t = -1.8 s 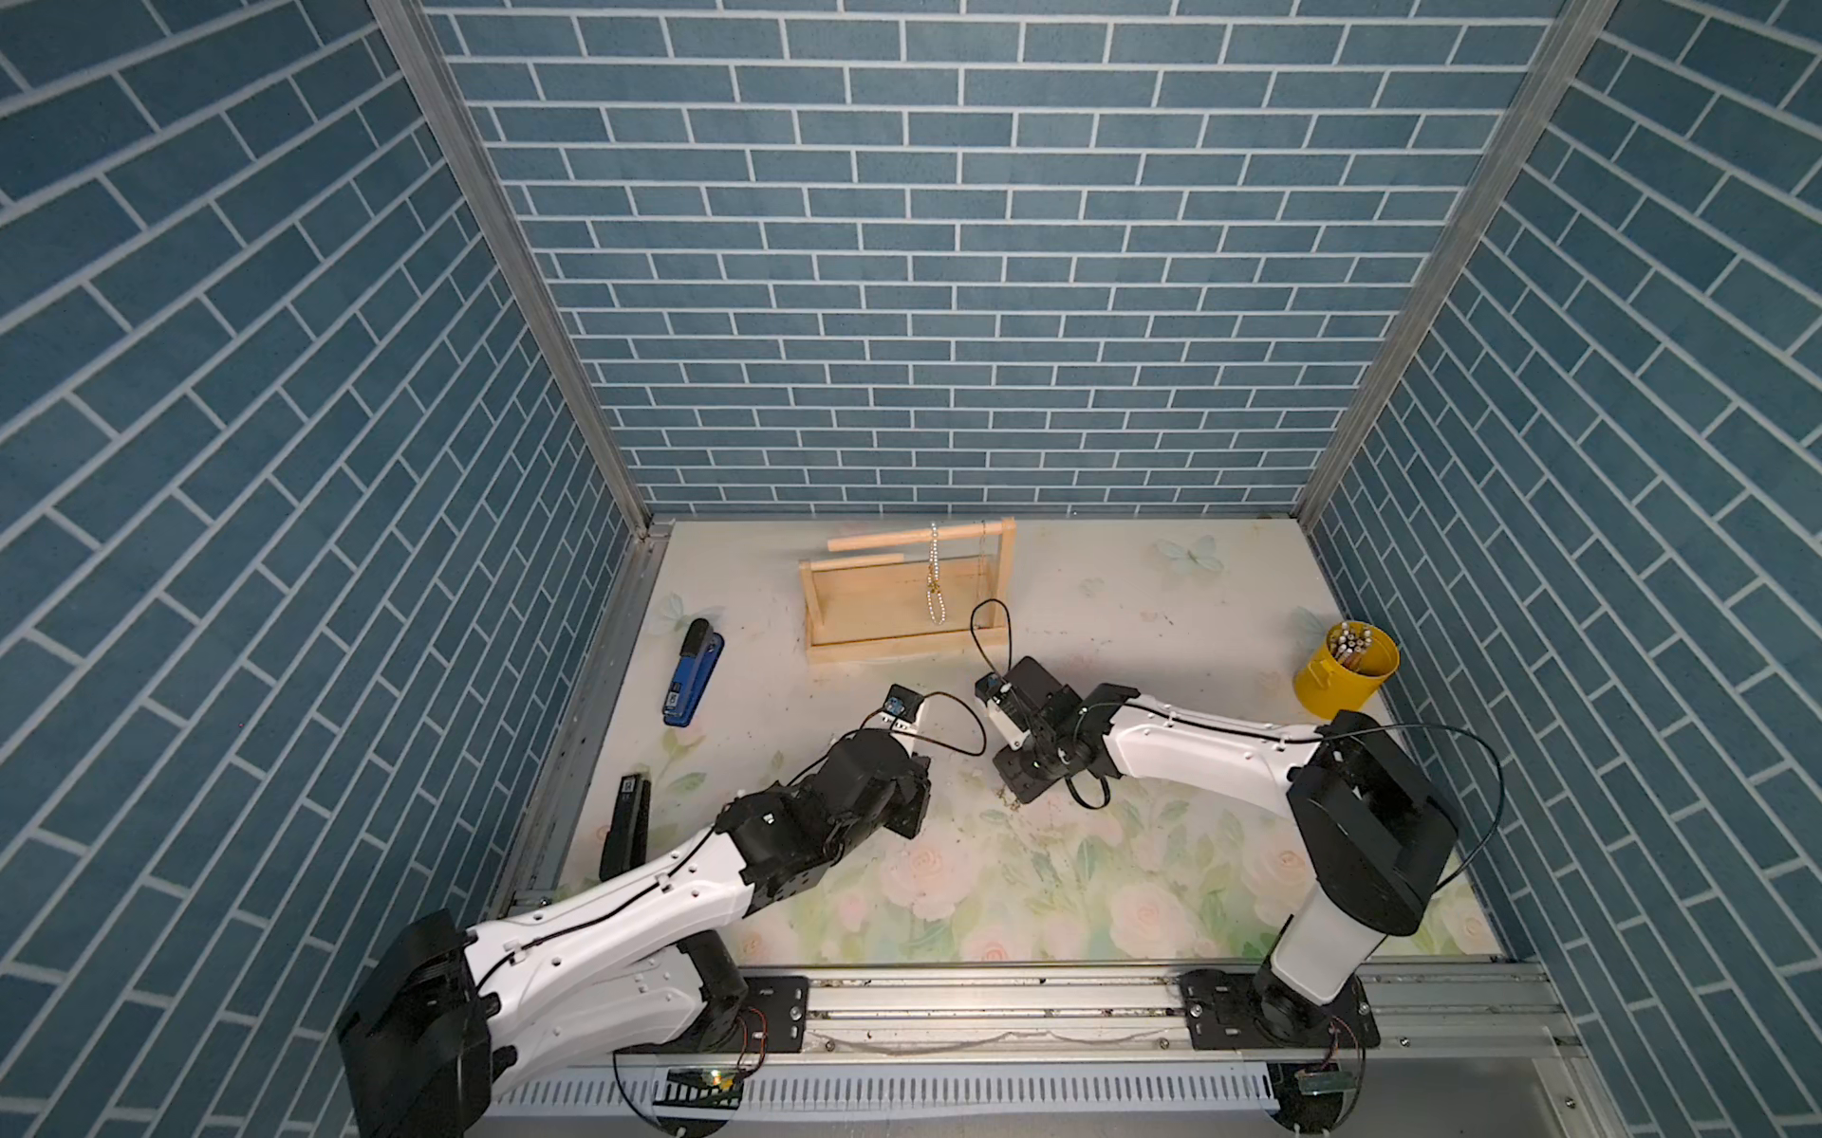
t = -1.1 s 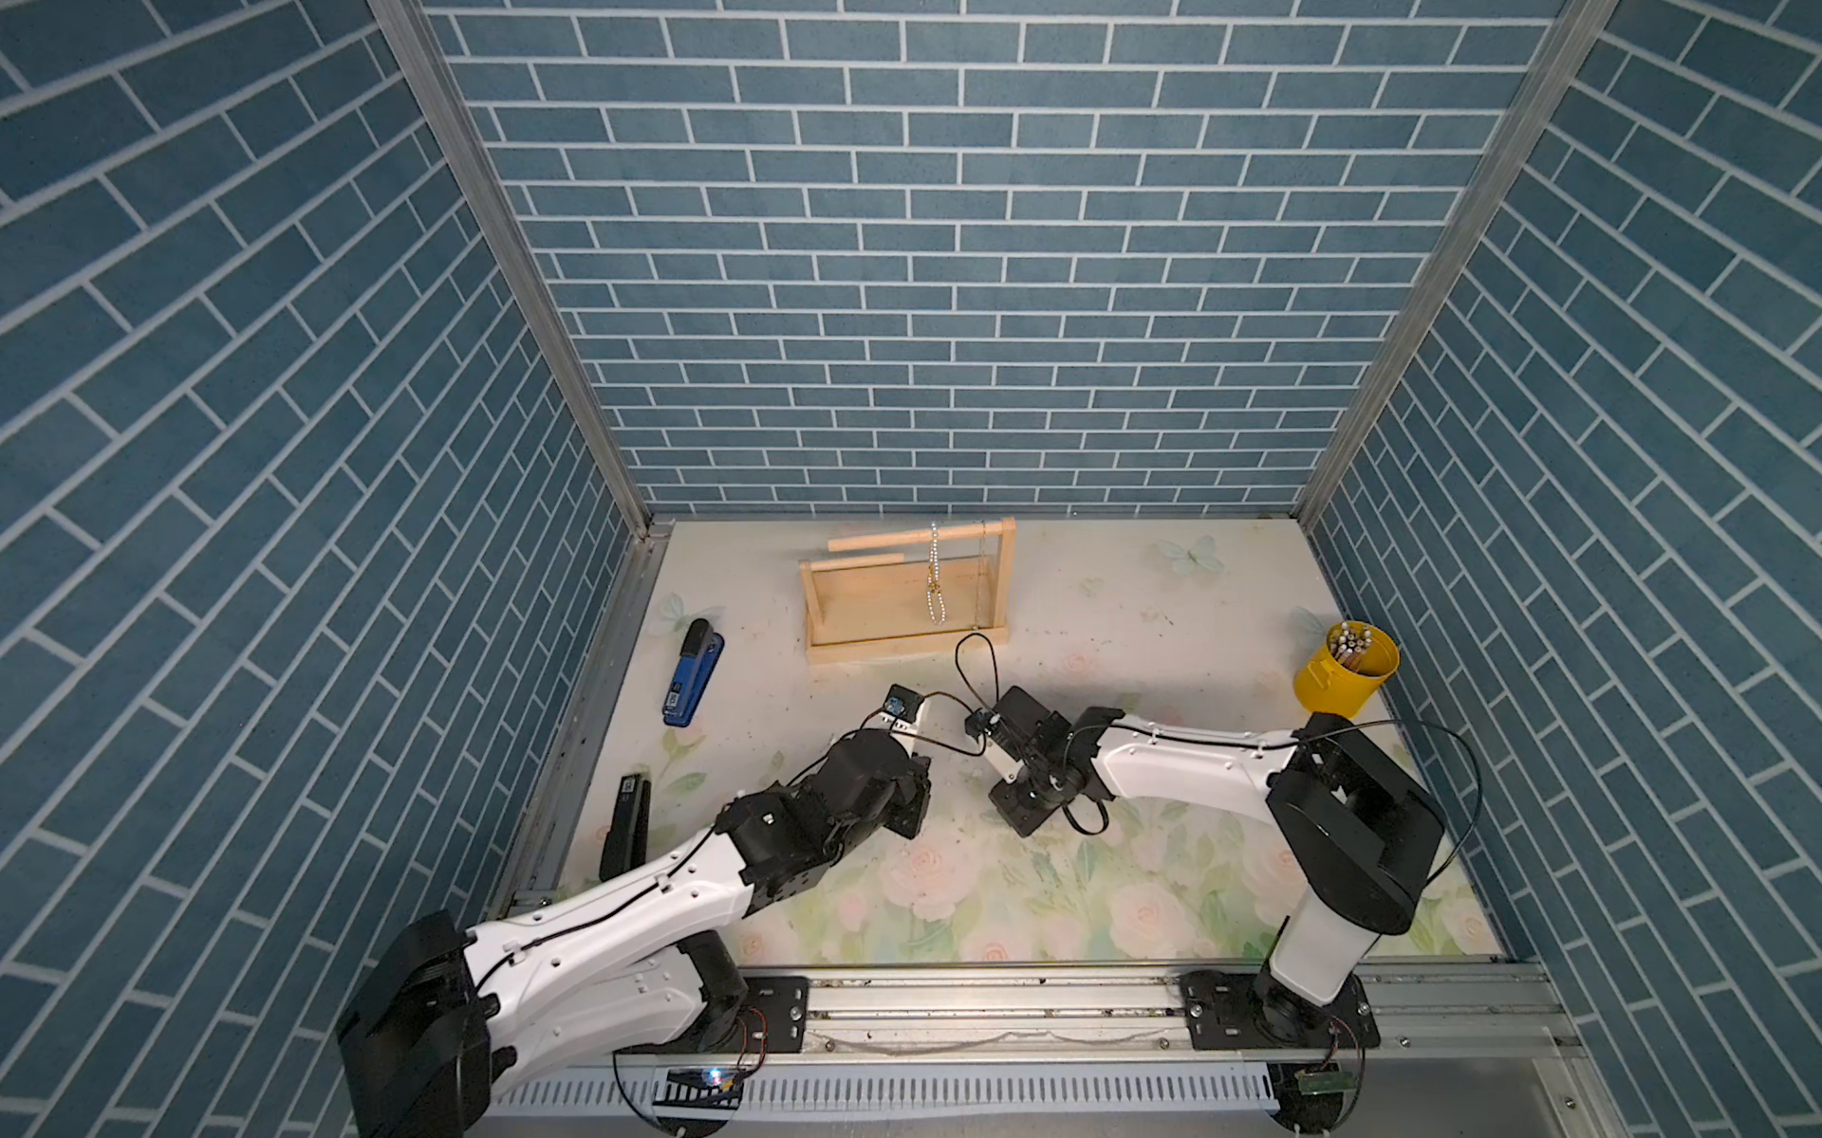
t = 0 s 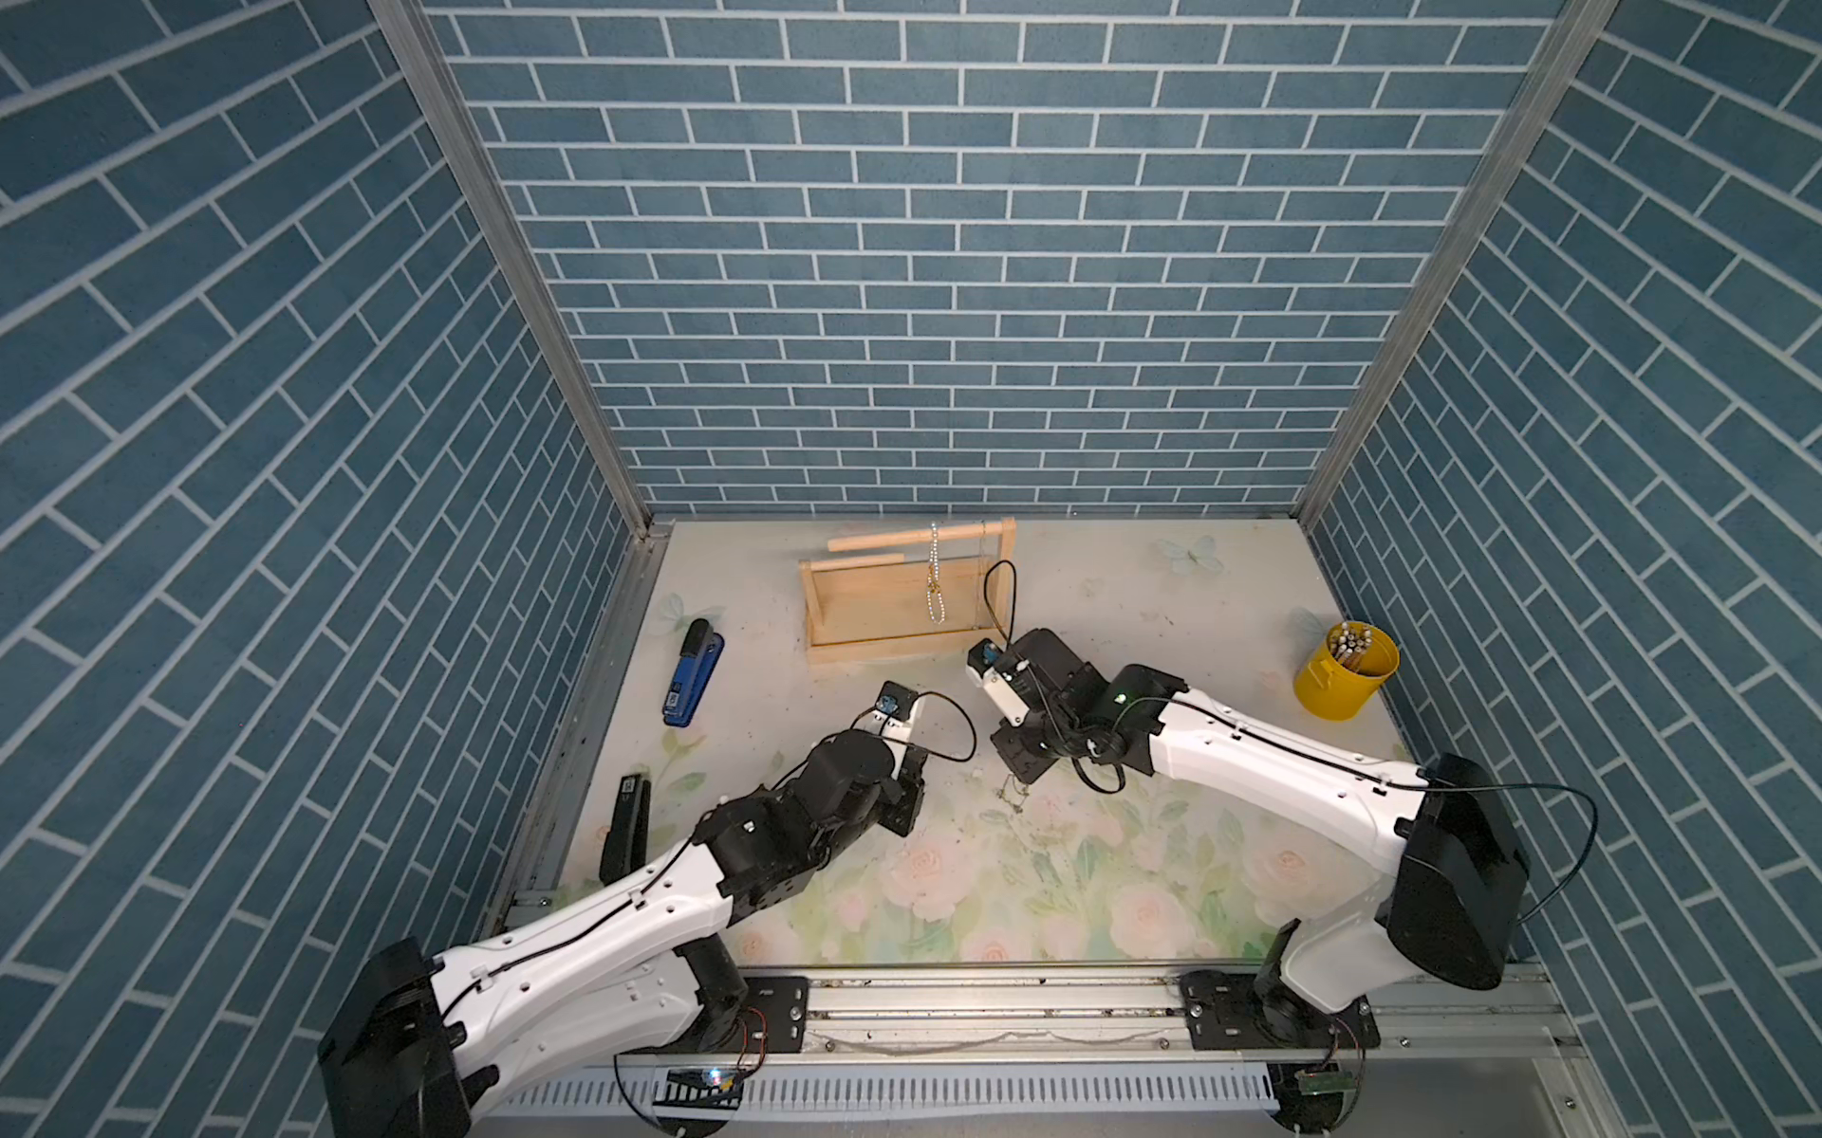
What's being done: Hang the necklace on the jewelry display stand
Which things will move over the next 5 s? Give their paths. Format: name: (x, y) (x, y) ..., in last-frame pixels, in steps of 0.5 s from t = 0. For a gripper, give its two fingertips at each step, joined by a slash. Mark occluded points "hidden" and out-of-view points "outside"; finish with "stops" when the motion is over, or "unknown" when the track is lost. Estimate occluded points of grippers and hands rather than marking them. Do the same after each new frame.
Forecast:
robot's left gripper: (914, 749)/(926, 755) (990, 779)/(1004, 793) (1020, 800)/(1028, 813) (1021, 803)/(1028, 814) (1018, 803)/(1025, 814) (1016, 808)/(1016, 809) (1032, 768)/(1032, 768) (1037, 735)/(1038, 735) (1041, 723)/(1041, 724) stops
robot's right gripper: (1005, 739)/(1007, 737) (1076, 753)/(1103, 745) (1140, 739)/(1170, 739) (1141, 741)/(1169, 741) (1140, 741)/(1169, 741) (1135, 737)/(1163, 737) (1095, 754)/(1119, 747) (1058, 787)/(1079, 771) (1036, 772)/(1056, 757) (1032, 758)/(1050, 744) (1030, 748)/(1047, 735)

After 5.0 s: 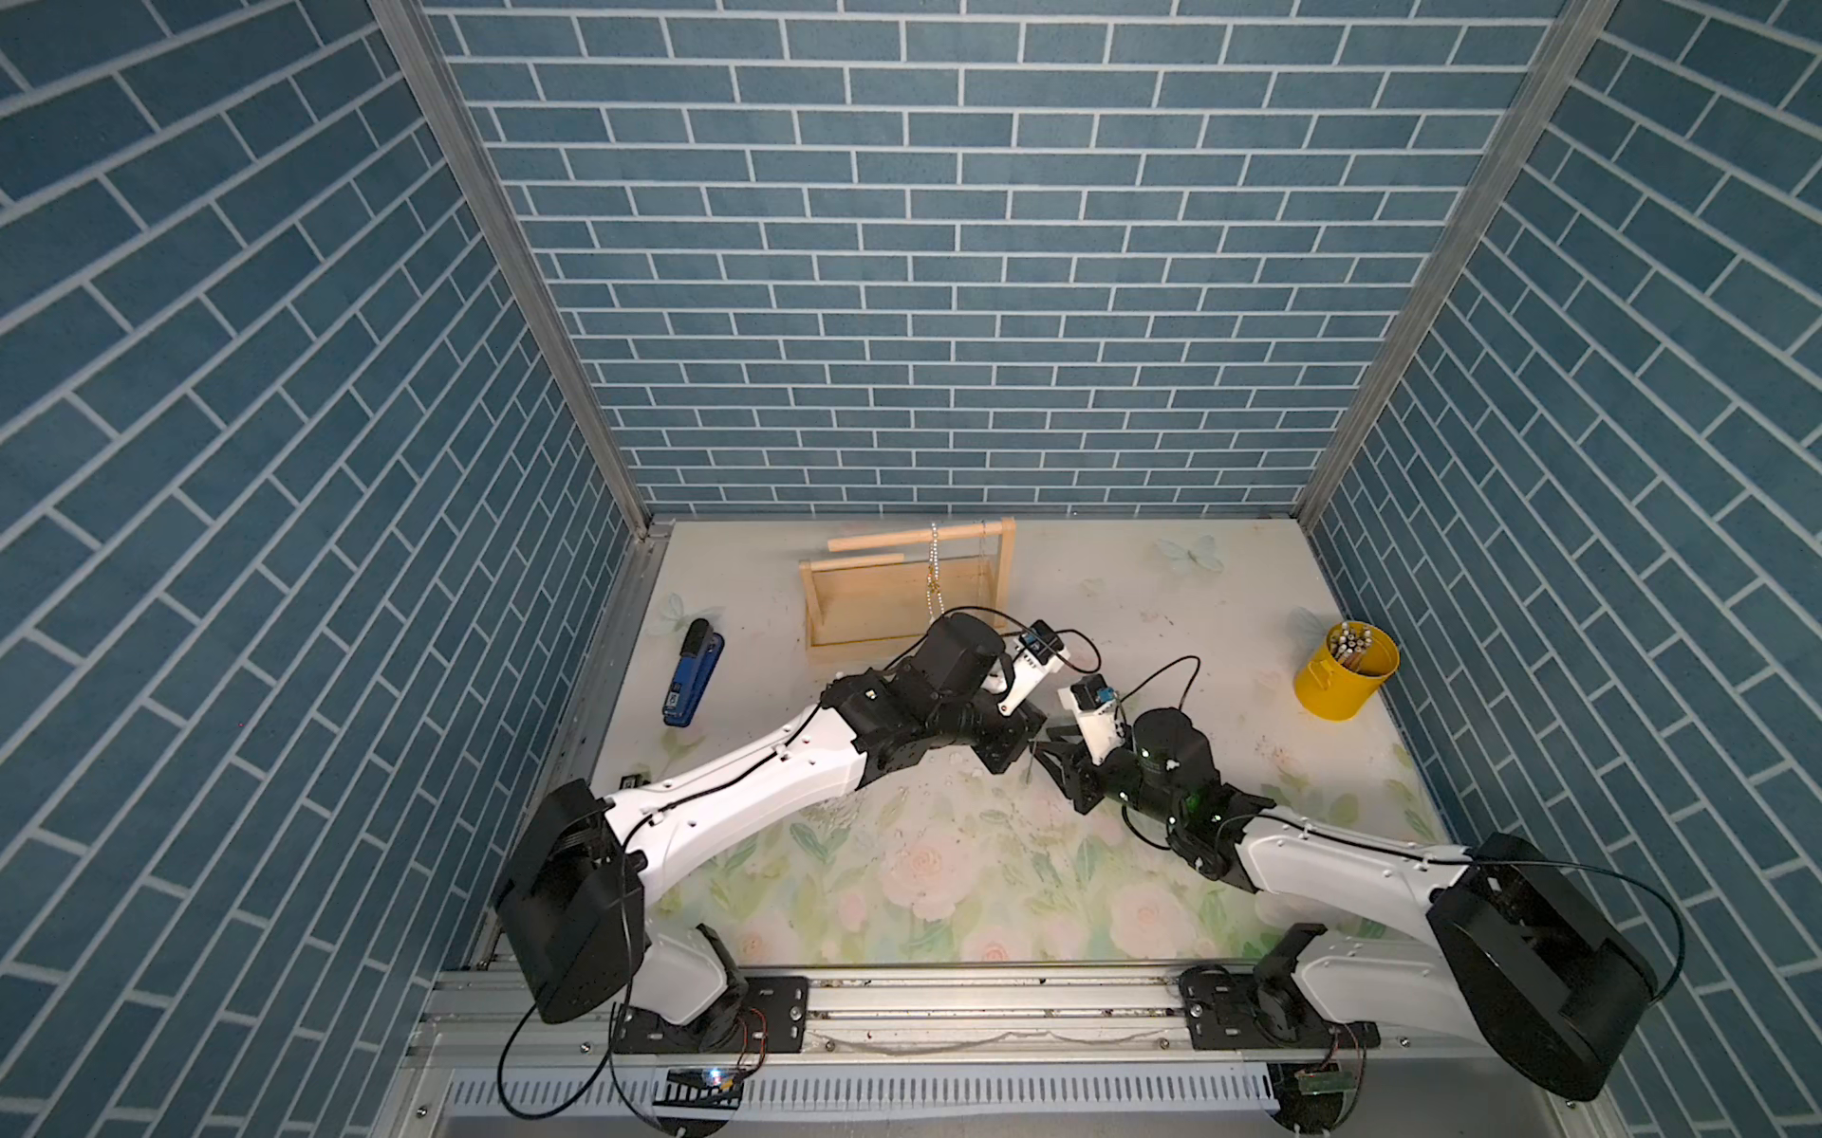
thin chain necklace: (1031, 765) (1033, 757) (1045, 703) (986, 663) (927, 668) (907, 677) (908, 671) (911, 664) (911, 660) hidden (908, 663)
robot's left gripper: (1042, 719)/(1042, 719) (1040, 710)/(1040, 710) (989, 730)/(989, 730) (945, 725)/(953, 730) (910, 666)/(936, 677) (886, 644)/(901, 647) (895, 650)/(900, 652) (890, 666)/(910, 675) (909, 638)/(921, 643) (906, 634)/(920, 640) (893, 643)/(911, 651)
robot's right gripper: (1030, 748)/(1047, 735) (1028, 727)/(1029, 726) (1041, 655)/(1042, 654) (981, 612)/(982, 611) (912, 625)/(913, 624) stops

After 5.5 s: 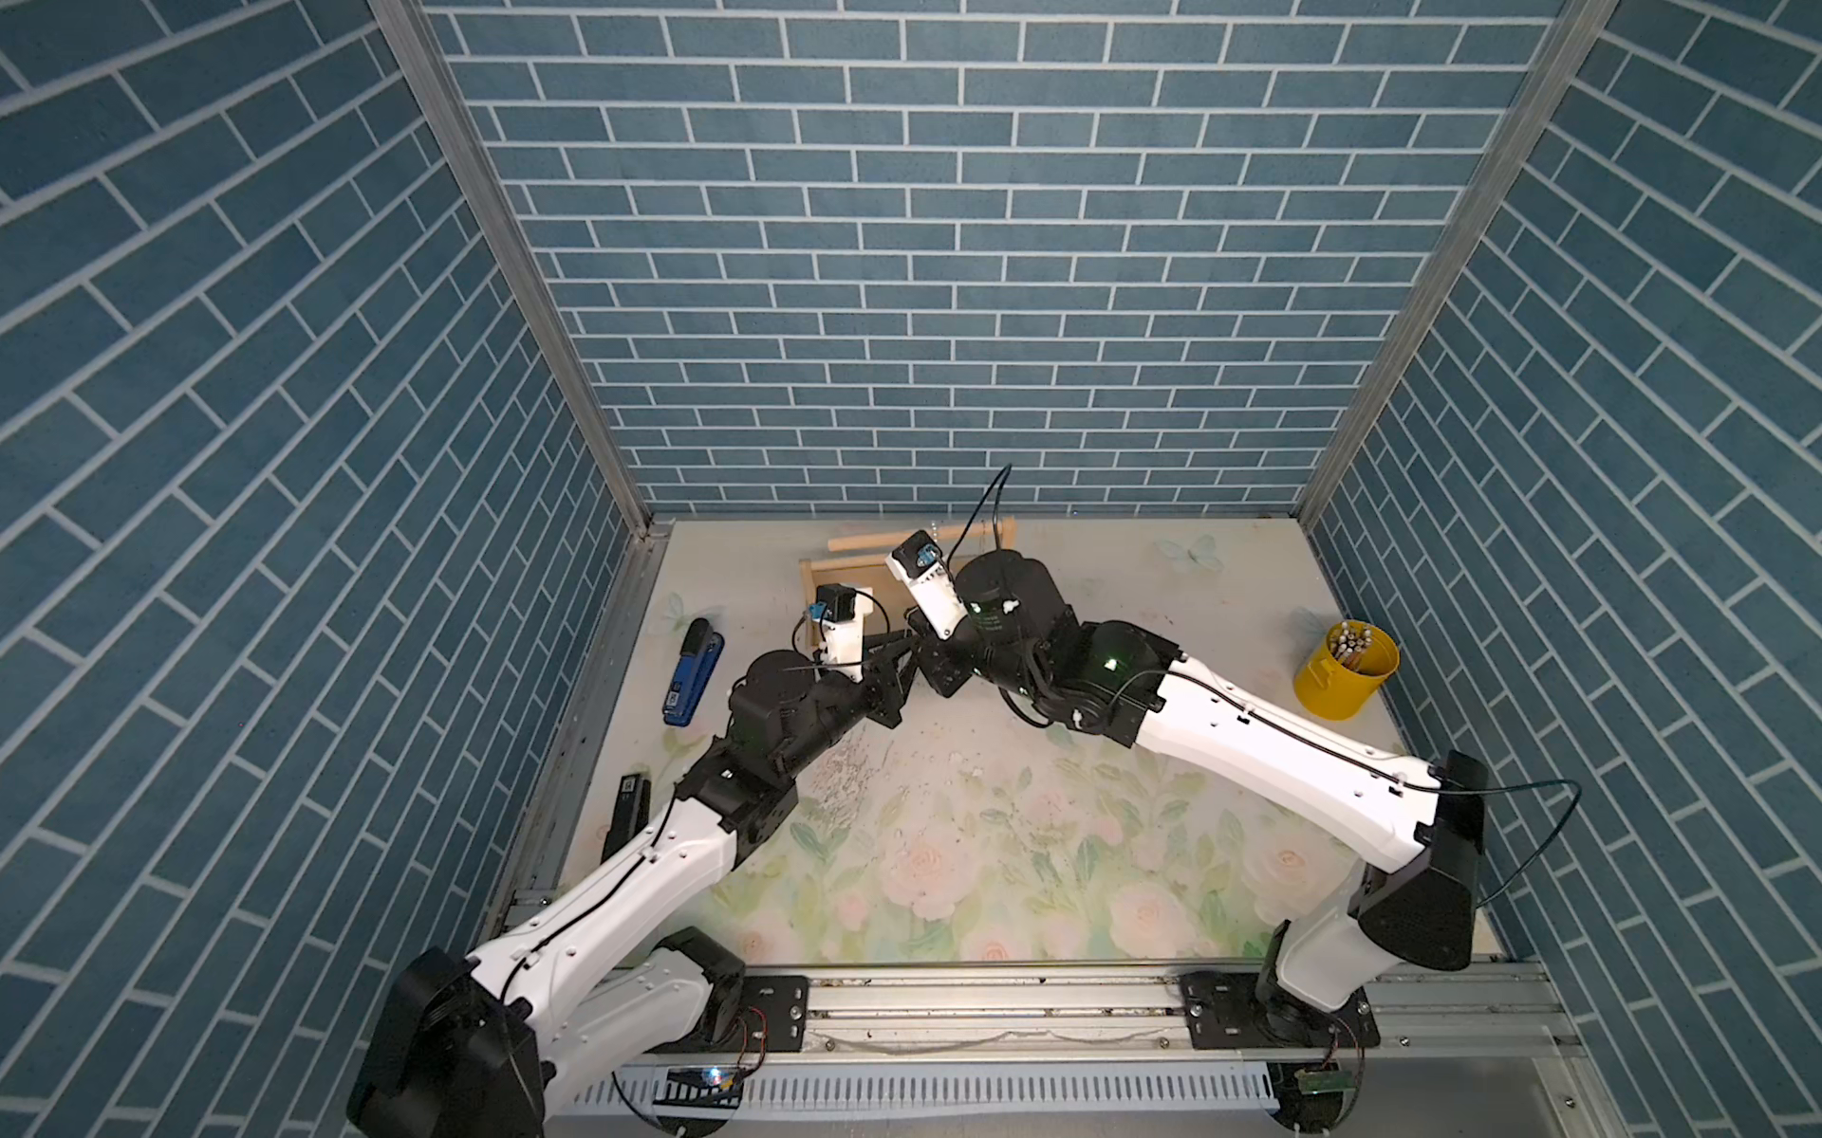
thin chain necklace: hidden (897, 663) (842, 621) (827, 595) (832, 579) (842, 566) (863, 566) (880, 568) stops
robot's left gripper: (912, 634)/(926, 640) (899, 637)/(900, 637) (850, 614)/(850, 614) (809, 585)/(810, 585) (807, 555)/(808, 555) (829, 544)/(830, 544) (853, 546)/(854, 546) (873, 562)/(873, 562) (875, 558)/(875, 558) (878, 503)/(878, 503) (881, 519)/(894, 516)
robot's right gripper: (907, 618)/(908, 617) (919, 607)/(920, 606) (825, 571)/(826, 570) (803, 549)/(804, 548) (801, 507)/(802, 506) (824, 499)/(824, 498) (837, 509)/(840, 506) (879, 498)/(900, 480) (900, 529)/(931, 503) (923, 569)/(953, 542) (943, 584)/(974, 554)

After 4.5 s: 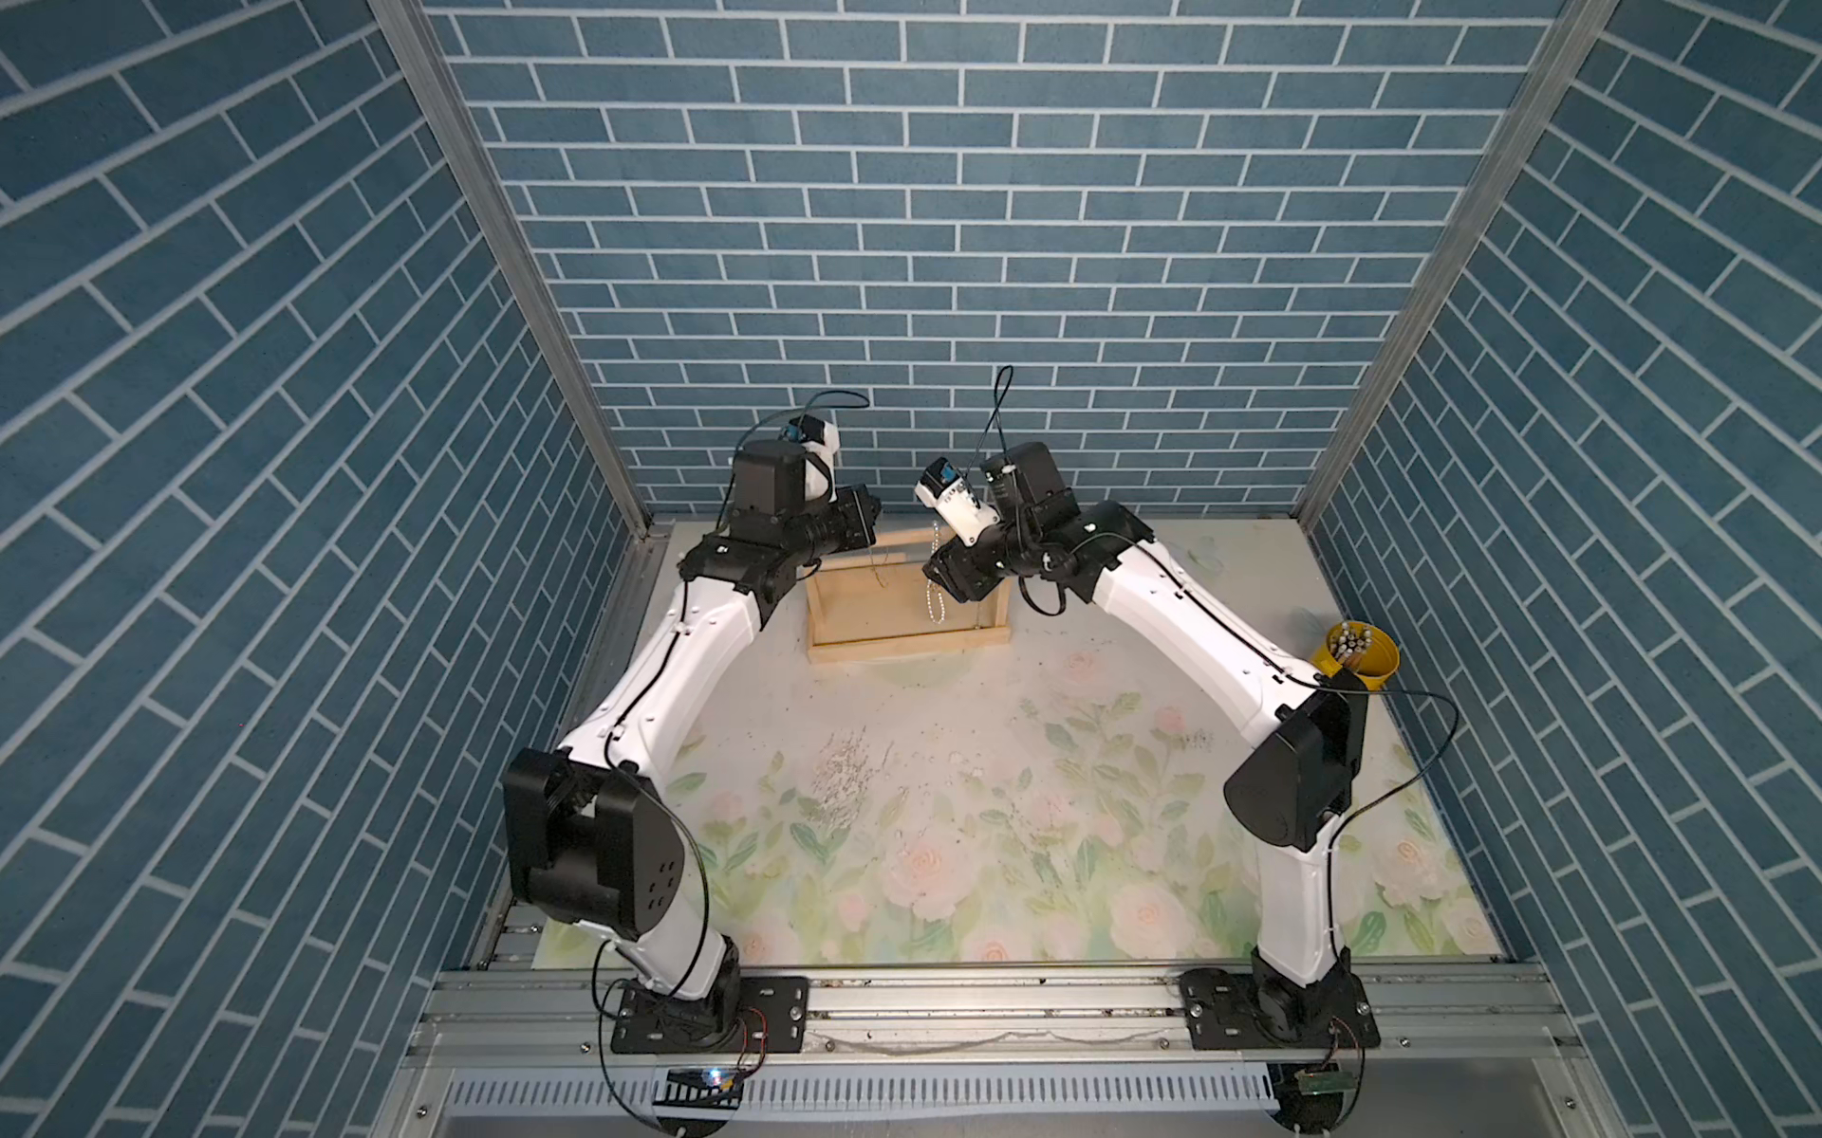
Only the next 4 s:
robot's left gripper: (878, 503)/(879, 503) (881, 520)/(895, 517) (859, 547)/(875, 546) (793, 590)/(838, 589) (728, 674)/(804, 668) (714, 692)/(787, 685) (693, 676)/(765, 667) stops
robot's right gripper: (925, 572)/(955, 544) (944, 583)/(976, 553) (969, 572)/(1006, 543) (1050, 615)/(1107, 590) (1170, 676)/(1252, 678) (1217, 696)/(1297, 705) (1219, 654)/(1295, 663) stops

